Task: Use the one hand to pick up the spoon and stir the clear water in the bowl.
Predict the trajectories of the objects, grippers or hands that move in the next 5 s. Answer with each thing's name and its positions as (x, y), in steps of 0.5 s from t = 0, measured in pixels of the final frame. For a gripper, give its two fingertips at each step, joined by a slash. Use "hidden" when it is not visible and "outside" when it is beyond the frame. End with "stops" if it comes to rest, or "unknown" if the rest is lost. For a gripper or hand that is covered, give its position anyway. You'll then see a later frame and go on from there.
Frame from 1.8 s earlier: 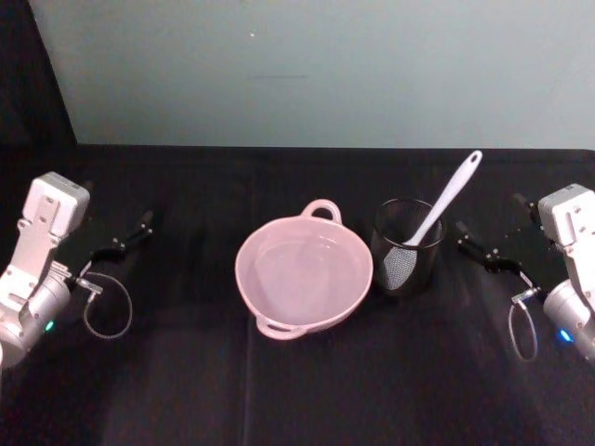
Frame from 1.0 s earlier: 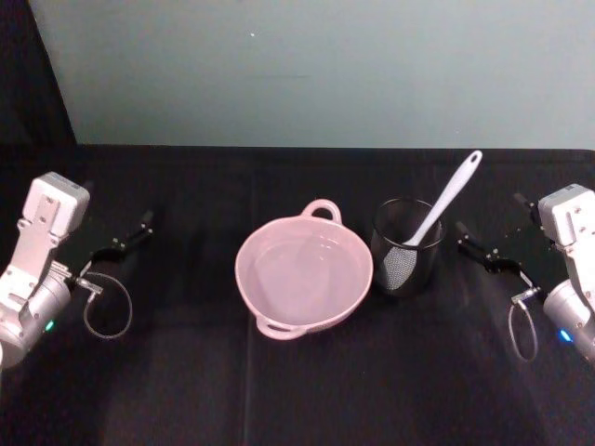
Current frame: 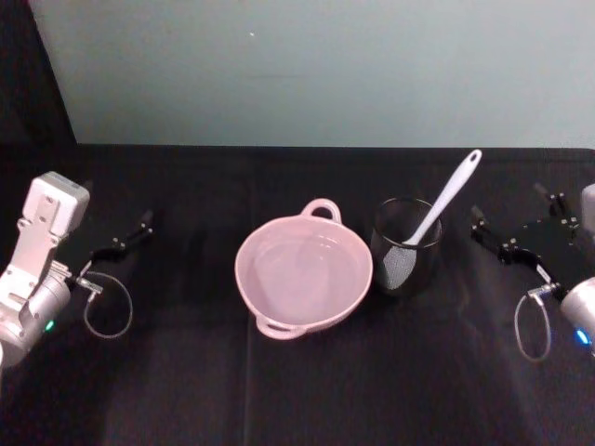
white silicone spoon: (429, 224) (429, 224) (429, 224) (429, 224) (429, 224) (430, 211) (432, 190) (432, 173) (433, 156) (427, 146) (383, 145)
robot's right gripper: (474, 215)/(532, 191) (462, 189)/(510, 181) (455, 157)/(488, 166) (451, 150)/(476, 163) (456, 155)/(468, 162) (465, 154)/(470, 155) (446, 113)/(452, 111) (436, 72)/(442, 69) (436, 74)/(442, 71) (437, 75)/(443, 72) (378, 67)/(384, 64)

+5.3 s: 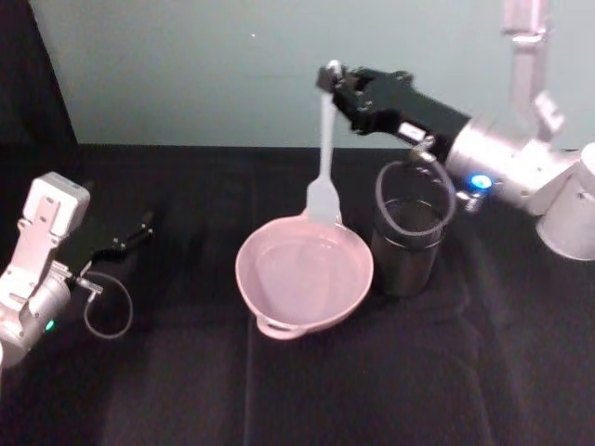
white silicone spoon: (326, 149) (289, 207) (275, 235) (300, 225) (325, 215) (324, 214) (286, 226) (280, 207) (319, 198) (322, 209) (292, 226)
robot's right gripper: (317, 80)/(322, 76) (275, 146)/(280, 142) (256, 179)/(261, 174) (251, 145)/(256, 141) (302, 134)/(307, 131) (327, 158)/(332, 154) (279, 170)/(284, 166) (266, 141)/(270, 138) (323, 129)/(327, 126) (338, 153)/(343, 150) (289, 162)/(293, 159)

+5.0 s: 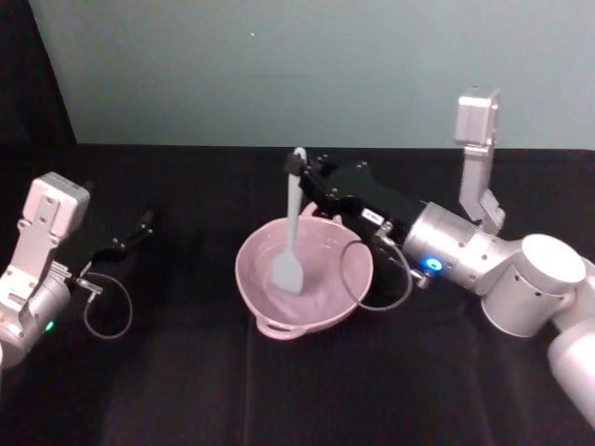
white silicone spoon: (292, 226) (287, 205) (311, 202) (342, 214) (301, 222) (284, 207) (291, 203) (299, 216) (308, 228) (314, 217) (319, 200)
robot's right gripper: (289, 162)/(293, 159) (275, 141)/(280, 138) (329, 128)/(334, 125) (342, 150)/(347, 147) (296, 165)/(300, 161) (269, 139)/(274, 136) (315, 125)/(320, 122) (343, 145)/(348, 143) (319, 164)/(324, 160) (264, 160)/(268, 156) (287, 130)/(292, 127)

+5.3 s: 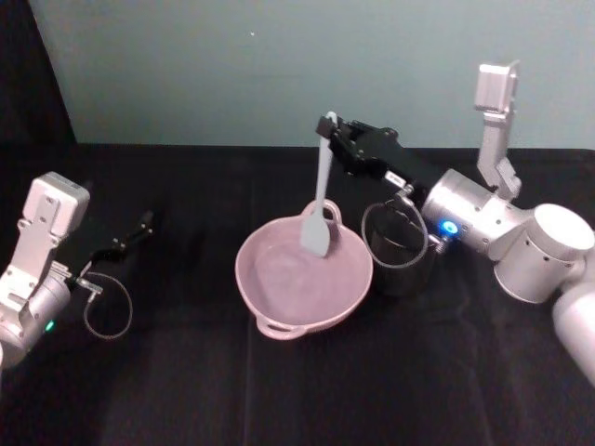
white silicone spoon: (322, 190) (306, 196) (291, 203) (276, 210) (290, 214) (304, 219) (318, 223) (279, 221) (303, 206) (327, 197) (311, 218)
robot's right gripper: (322, 126)/(326, 123) (338, 146)/(343, 143) (298, 165)/(302, 162) (271, 145)/(275, 142) (307, 128)/(312, 126) (343, 139)/(347, 136) (318, 157)/(322, 154) (276, 158)/(280, 155) (284, 132)/(289, 129) (327, 133)/(332, 131) (308, 155)/(313, 152)

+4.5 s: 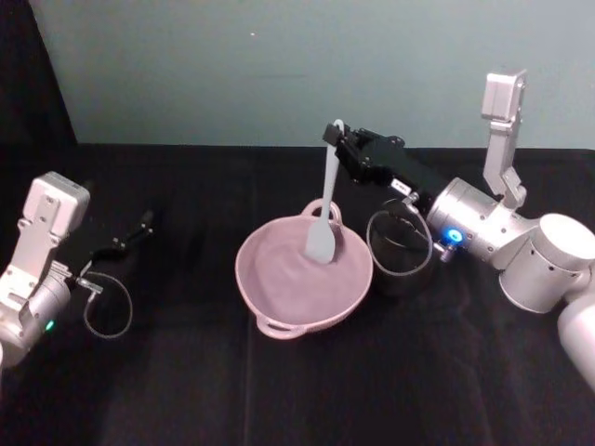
white silicone spoon: (327, 197) (311, 218) (308, 216) (349, 160) (425, 143) (421, 182) (414, 205) (414, 208) (421, 206) (426, 204) (426, 204)
robot's right gripper: (327, 133)/(332, 131) (308, 155)/(313, 152) (305, 151)/(310, 148) (353, 91)/(358, 87) (442, 71)/(448, 68) (445, 117)/(450, 115) (430, 142)/(435, 141) (433, 144)/(438, 143) (440, 153)/(445, 153) (438, 154)/(459, 155) (447, 177)/(488, 175)

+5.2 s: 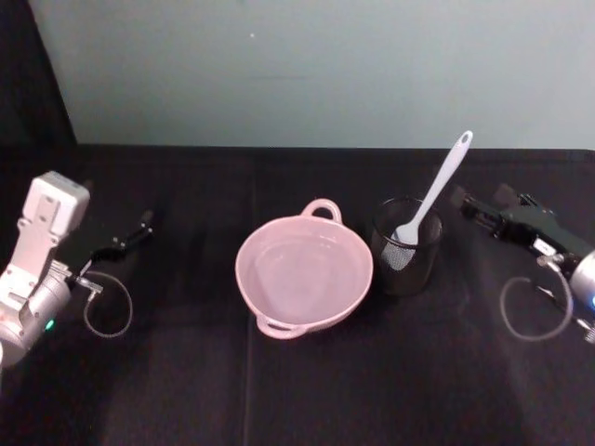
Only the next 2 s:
robot's right gripper: (454, 196)/(497, 191) (487, 223)/(537, 214) (470, 203)/(522, 183) stops

